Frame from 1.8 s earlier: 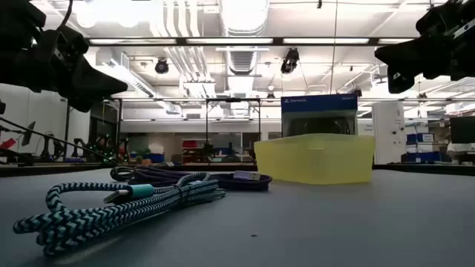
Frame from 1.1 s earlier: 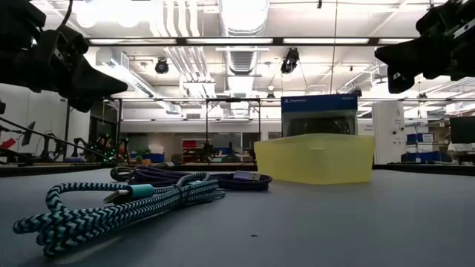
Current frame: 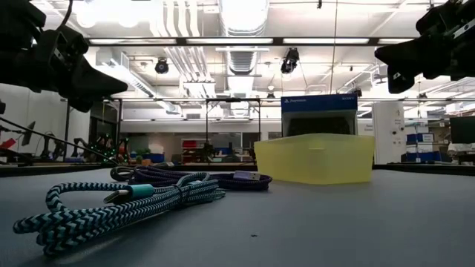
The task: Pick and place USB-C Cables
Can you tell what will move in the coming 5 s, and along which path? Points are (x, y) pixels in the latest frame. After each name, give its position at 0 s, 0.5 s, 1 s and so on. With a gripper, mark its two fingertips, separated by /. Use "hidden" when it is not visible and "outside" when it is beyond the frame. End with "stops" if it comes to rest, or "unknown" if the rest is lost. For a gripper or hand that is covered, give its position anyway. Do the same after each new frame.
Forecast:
robot's left gripper: (123, 93)/(123, 93) (123, 93)/(123, 93) (123, 93)/(123, 93) (123, 93)/(123, 93) (127, 62)/(127, 62) (130, 39)/(130, 38) (140, 26)/(140, 26) (167, 33)/(167, 33) (195, 97)/(196, 97) (149, 149)/(149, 149) (137, 148)/(137, 148)
robot's right gripper: (375, 71)/(375, 71) (375, 71)/(375, 71) (375, 71)/(375, 71) (375, 71)/(375, 71) (374, 72)/(374, 72) (373, 71)/(372, 71) (373, 68)/(373, 68) (373, 67)/(373, 68) (373, 67)/(373, 67) (374, 57)/(374, 58) (375, 49)/(375, 50)

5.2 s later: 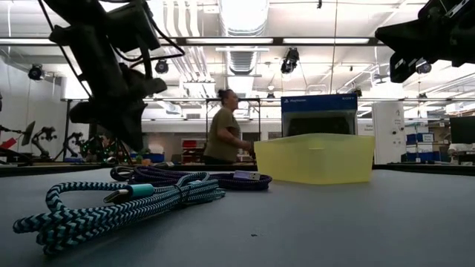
purple braided cable: (199, 179) (199, 179) (199, 179) (199, 179) (199, 179) (199, 179) (199, 179) (199, 178) (201, 167) (213, 121) (233, 66)
black coiled cable: (141, 172) (143, 172) (145, 172) (148, 172) (151, 172) (154, 171) stops
robot's left gripper: (138, 148)/(138, 148) (137, 163)/(148, 163) (138, 177)/(151, 180) (141, 176)/(154, 179) (146, 166)/(158, 166) (174, 137)/(171, 131) (192, 165)/(189, 163) (185, 185)/(184, 186) (184, 182)/(183, 182) (207, 117)/(207, 116) (224, 67)/(224, 67)

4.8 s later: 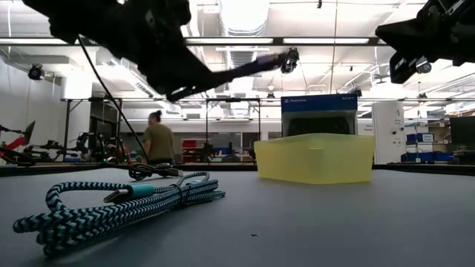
purple braided cable: (226, 76) (242, 52) (261, 24) (297, 34) (316, 71) (316, 122) (316, 170) stops
robot's left gripper: (217, 81)/(217, 80) (233, 51)/(233, 50) (246, 26)/(246, 25) (283, 45)/(283, 45) (300, 88)/(299, 89) (300, 109)/(299, 110) (300, 106)/(299, 108) (252, 59)/(250, 56) (197, 75)/(197, 71) (194, 76)/(195, 73) (182, 94)/(185, 92)
robot's right gripper: (376, 47)/(375, 48) (402, 0)/(401, 1) outside outside outside outside outside outside outside stops

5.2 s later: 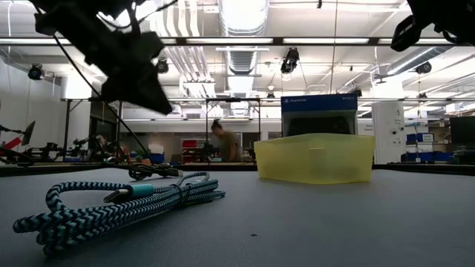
robot's left gripper: (166, 112)/(169, 110) (145, 130)/(150, 128) (149, 128)/(153, 126) (171, 111)/(174, 109) (171, 111)/(175, 109) (175, 107)/(178, 105) (175, 107)/(179, 105) (179, 102)/(182, 100) (183, 95)/(186, 94) (182, 95)/(185, 94) (192, 46)/(194, 45)
robot's right gripper: outside outside (392, 2)/(392, 3) outside (362, 11)/(362, 12) (463, 121)/(463, 121) (456, 135)/(456, 135) (468, 130)/(470, 132) outside outside outside

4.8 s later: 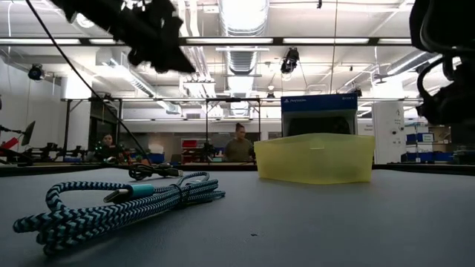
white coiled cable: hidden hidden (471, 133) (446, 70) (392, 54) (338, 85) (318, 117) (317, 142) (316, 159) stops
robot's left gripper: (190, 70)/(193, 69) (181, 47)/(183, 46) (177, 52)/(179, 52) stops
robot's right gripper: outside outside outside (442, 60)/(444, 62) (371, 59)/(373, 60) (323, 93)/(324, 94) (302, 122)/(303, 123) (293, 146)/(294, 147) (293, 161)/(295, 161) (291, 161)/(297, 161) (292, 137)/(299, 140)

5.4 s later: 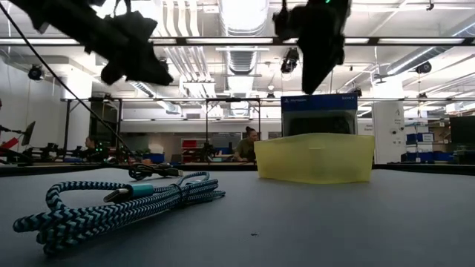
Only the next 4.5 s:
black coiled cable: (155, 171) (155, 171) (155, 171) (155, 171) (155, 171) (155, 171) (155, 171) (156, 166) (157, 159) (157, 154)
robot's left gripper: (168, 81)/(170, 79) (154, 114)/(158, 112) (168, 124)/(171, 121) (145, 151)/(150, 151) (150, 158)/(155, 158) (145, 161)/(156, 161) (145, 168)/(160, 169) (144, 177)/(157, 179) (149, 175)/(151, 176) (172, 141)/(173, 141)
robot's right gripper: (299, 93)/(301, 96) (286, 64)/(286, 67) (282, 68)/(282, 69) (286, 71)/(285, 72) (286, 71)/(285, 72) (286, 71)/(285, 72) (286, 71)/(285, 73) (286, 72)/(286, 74) (286, 73)/(286, 75) (288, 77)/(287, 79)

